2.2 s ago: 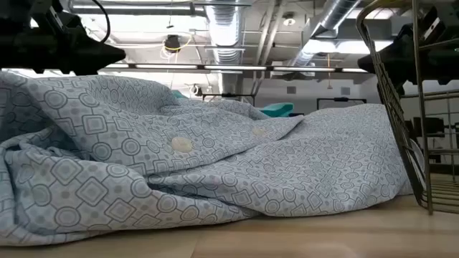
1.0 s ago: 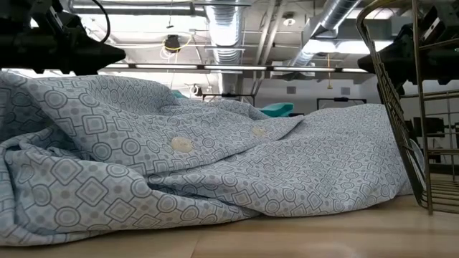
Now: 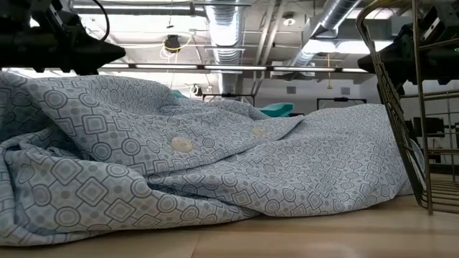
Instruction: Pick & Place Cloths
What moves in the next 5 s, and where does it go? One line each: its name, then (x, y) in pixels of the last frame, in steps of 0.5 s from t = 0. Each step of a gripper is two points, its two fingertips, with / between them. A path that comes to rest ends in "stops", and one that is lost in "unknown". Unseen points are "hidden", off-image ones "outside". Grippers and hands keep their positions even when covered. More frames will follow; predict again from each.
black sock: hidden hidden hidden hidden hidden hidden hidden hidden hidden (299, 103) (283, 66)
robot's left gripper: (126, 52)/(126, 52) (126, 44)/(126, 44) (119, 15)/(119, 15) outside outside outside (189, 3)/(189, 2) (187, 2)/outside (187, 5)/outside (188, 0)/outside outside
robot's right gripper: (356, 63)/(355, 65) (356, 63)/(355, 64) (356, 63)/(355, 64) (355, 62)/(354, 63) (366, 7)/(366, 8) (336, 6)/(336, 7) (318, 72)/(319, 73) (294, 113)/(306, 118) (291, 129)/(298, 130) (293, 106)/(293, 106) (283, 10)/(283, 10)

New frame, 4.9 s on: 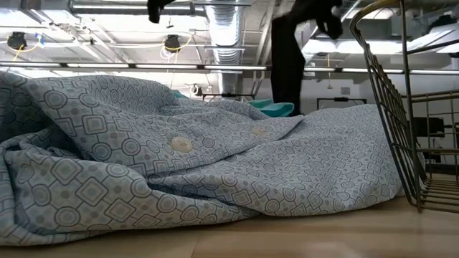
black sock: (287, 72) (270, 56) (259, 57) (251, 55) (238, 44) (222, 21) hidden hidden (11, 7) hidden hidden
robot's left gripper: outside outside outside outside (252, 7)/outside outside outside outside outside outside outside
robot's right gripper: (283, 24)/(283, 24) (276, 1)/(276, 1) (261, 13)/(261, 13) (246, 5)/(246, 5) outside outside outside outside outside outside outside

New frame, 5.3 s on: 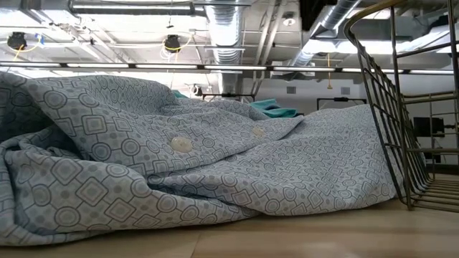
teal garment with white mesh lining: (240, 115) (240, 115) (241, 114) (242, 113) (249, 87) (252, 62) (256, 60) (260, 59) (267, 61) (269, 66) (271, 67)
blue-grey sock: hidden hidden hidden hidden (316, 97) (306, 75) (299, 70) (311, 53) (325, 51) (314, 68) (310, 71)
robot's left gripper: outside outside outside outside outside outside (249, 48)/(257, 34) (231, 56)/(231, 56) (230, 17)/(231, 15) (232, 2)/outside (245, 50)/(262, 39)
robot's right gripper: (299, 28)/(301, 36) (255, 70)/(256, 75) (259, 92)/(259, 97) (273, 130)/(273, 129) (288, 63)/(288, 63) (283, 10)/(283, 11) outside outside outside outside outside

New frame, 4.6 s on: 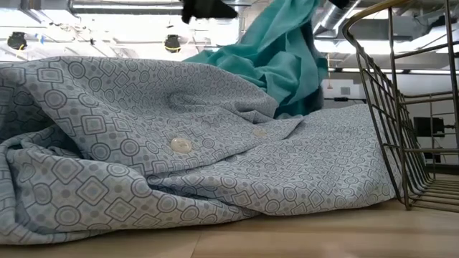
teal garment with white mesh lining: (270, 67) (271, 67) (275, 72) (278, 76) (276, 75) stops
blue-grey sock: (311, 72) (310, 70) (333, 72) (356, 73) (372, 85) (373, 86) (373, 86) (356, 59) (319, 29) (293, 24) (280, 23)
robot's left gripper: (241, 14)/outside (245, 53)/(259, 43) (246, 63)/(246, 63) (240, 70)/(240, 70) (210, 0)/outside outside outside outside outside outside outside
robot's right gripper: outside outside outside outside (348, 21)/(351, 29) (344, 48)/(346, 56) (344, 84)/(339, 85) (333, 80)/(333, 81) outside outside outside

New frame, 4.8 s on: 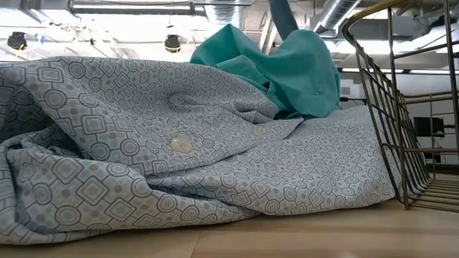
teal garment with white mesh lining: (274, 75) (274, 76) (274, 76) (274, 76) (274, 76) (274, 76) (274, 76) (274, 77) (275, 84) (273, 85) (257, 62)
blue-grey sock: (287, 23) (270, 23) (242, 9) hidden hidden hidden hidden hidden hidden hidden hidden
robot's right gripper: outside outside outside outside outside outside outside outside (264, 51)/(265, 61) (254, 114)/(257, 113) (253, 3)/(253, 3)

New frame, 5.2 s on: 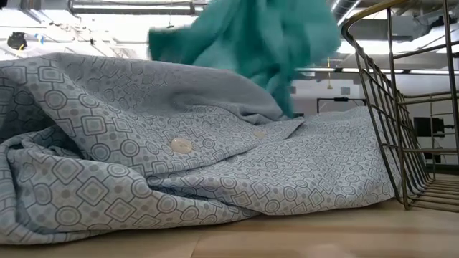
teal garment with white mesh lining: (251, 42) (341, 39) (384, 82) (387, 97) (389, 106) (389, 106) (389, 106) (392, 108) (397, 108) (393, 100) (388, 93)
robot's right gripper: outside outside outside outside outside outside (351, 27)/(352, 44) (333, 107)/(331, 110) (334, 130)/(334, 130) outside outside

